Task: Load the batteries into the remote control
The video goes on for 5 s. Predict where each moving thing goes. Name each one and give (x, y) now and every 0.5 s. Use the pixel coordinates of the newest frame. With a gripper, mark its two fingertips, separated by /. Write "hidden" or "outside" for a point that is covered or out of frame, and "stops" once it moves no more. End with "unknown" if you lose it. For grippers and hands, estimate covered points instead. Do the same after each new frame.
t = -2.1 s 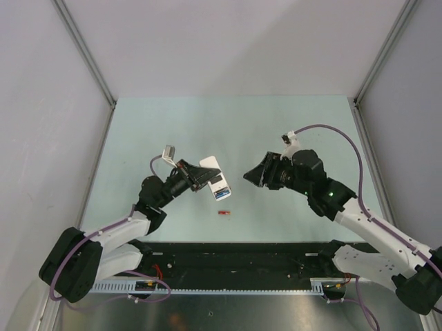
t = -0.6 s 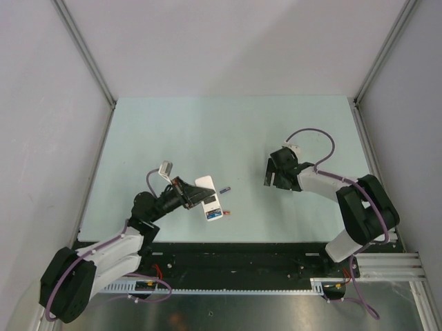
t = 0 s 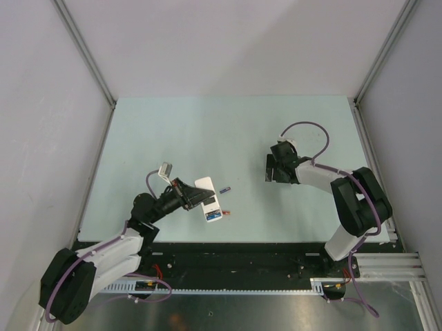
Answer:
white remote control: (209, 199) (209, 199) (210, 199) (215, 187) (220, 179) (224, 179) stops
white battery cover: (274, 181) hidden hidden (245, 192) (238, 194) (231, 196) stops
robot's left gripper: (213, 191)/(213, 191) (213, 191)/(213, 191) (214, 192)/(214, 191) (218, 179)/(218, 178) (227, 173)/(228, 172) (229, 173)/(230, 172) stops
robot's right gripper: (270, 178)/(287, 179) (273, 178)/(285, 179) (270, 180)/(281, 180) (253, 186)/(264, 183) (237, 196)/(249, 191) (229, 198)/(241, 192) stops

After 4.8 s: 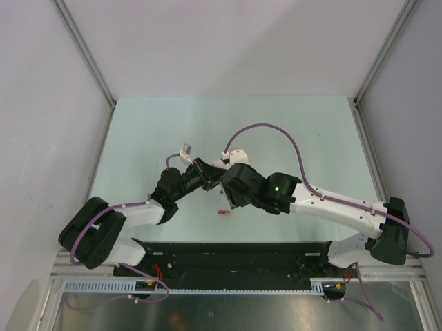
white remote control: (227, 180) (227, 179) (227, 179) (226, 177) (223, 181) (216, 190) (210, 198) (210, 198) (209, 197) stops
white battery cover: (231, 196) (231, 196) (232, 197) (240, 201) (243, 199) (243, 198) (242, 198) hidden hidden hidden hidden
robot's left gripper: (231, 173)/(232, 171) (231, 172)/(232, 171) (231, 172)/(232, 170) (231, 170)/(232, 169) (229, 171)/(230, 170) (219, 185)/(220, 184) (214, 189)/(214, 189) (213, 189)/(213, 188) stops
robot's right gripper: (230, 197)/(241, 191) (230, 196)/(242, 190) (229, 196)/(243, 189) (230, 192)/(246, 185) (254, 185)/(271, 182) (249, 187)/(260, 186) (245, 198)/(253, 196) (248, 192)/(248, 192) (264, 173)/(264, 173) (280, 174)/(280, 174) (272, 172)/(272, 172)

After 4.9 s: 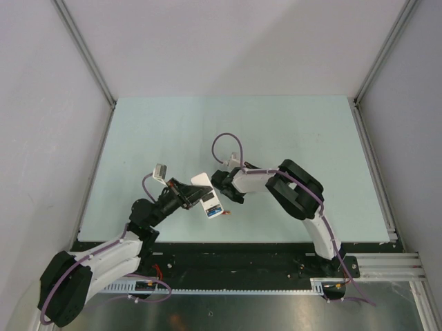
white remote control: (207, 195) (207, 195) (206, 197) (206, 197) (207, 197) (208, 198) (208, 198) (208, 198) (209, 198) (214, 196) (223, 192)
white battery cover: hidden hidden hidden (267, 188) (270, 182) (270, 182) (270, 182) hidden hidden hidden (245, 199)
robot's left gripper: (211, 187)/(211, 186) (210, 186)/(210, 186) (210, 187)/(210, 187) (210, 188)/(210, 187) (211, 188)/(211, 188) (212, 189)/(212, 188) (212, 189)/(212, 188) (212, 189)/(212, 188) (212, 189)/(212, 189) (217, 191)/(217, 190) (230, 185)/(230, 184)
robot's right gripper: (273, 171)/(273, 171) (267, 176)/(268, 174) (268, 176)/(272, 173) (265, 186)/(275, 184) (263, 179)/(273, 178) (265, 181)/(276, 180) (265, 182)/(277, 180) (270, 180)/(277, 179) (277, 175)/(277, 175) (269, 174)/(269, 174) (248, 197)/(248, 197)

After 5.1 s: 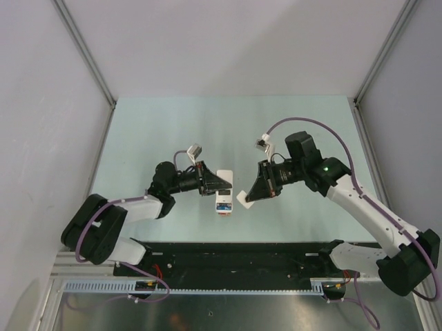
white remote control: (224, 191) (229, 197) (231, 200) (231, 200) (231, 199) (221, 197) (207, 196) (203, 196) stops
white battery cover: (245, 199) (235, 208) (231, 211) (237, 223) (242, 243) (242, 248) (242, 248) hidden hidden hidden hidden
robot's left gripper: (232, 186)/(232, 185) (238, 194)/(239, 193) (239, 196)/(239, 195) (239, 197)/(239, 196) (239, 197)/(240, 196) (230, 191)/(230, 190) (211, 188)/(211, 188) (205, 188)/(205, 188) stops
robot's right gripper: (246, 200)/(246, 200) (234, 209)/(234, 209) (232, 209)/(233, 208) (235, 201)/(237, 200) (240, 191)/(243, 190) (250, 217)/(255, 215) (235, 241)/(249, 238) (232, 246)/(247, 245) (232, 248)/(248, 247) (236, 248)/(249, 248) (237, 247)/(250, 246)

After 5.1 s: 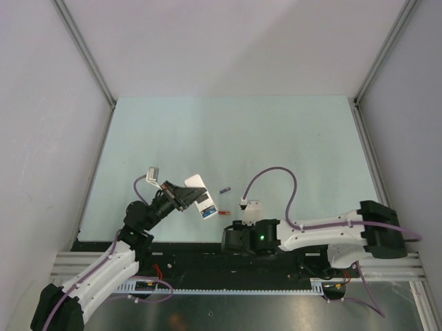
white remote control: (202, 197) (213, 188) (227, 178) (239, 170) (239, 171) (239, 171) (239, 171) (239, 171) (240, 170) (240, 168) (241, 166)
robot's left gripper: (205, 188)/(205, 188) (217, 181)/(217, 180) (236, 168)/(236, 167) (246, 164)/(246, 162) stops
robot's right gripper: (238, 245)/(251, 244) (243, 224)/(256, 222) (251, 189)/(265, 186) (242, 183)/(254, 180) (238, 184)/(250, 180) (238, 186)/(250, 181) (237, 186)/(249, 182) (237, 186)/(249, 182) (238, 184)/(250, 181) (238, 181)/(250, 178) (237, 179)/(250, 176)

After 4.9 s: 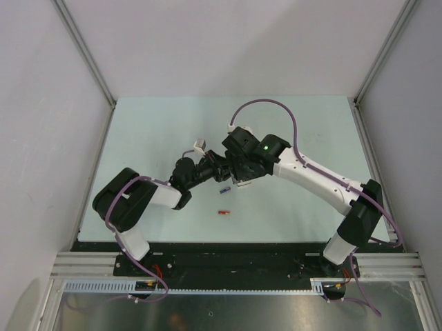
robot's right gripper: (237, 179)/(250, 176) (236, 181)/(250, 177) (237, 182)/(250, 178) (237, 183)/(251, 179) (236, 183)/(252, 178) (234, 186)/(253, 180) (232, 183)/(255, 176) (240, 170)/(267, 165) (260, 167)/(280, 173) (247, 170)/(258, 179) (243, 175)/(253, 182)

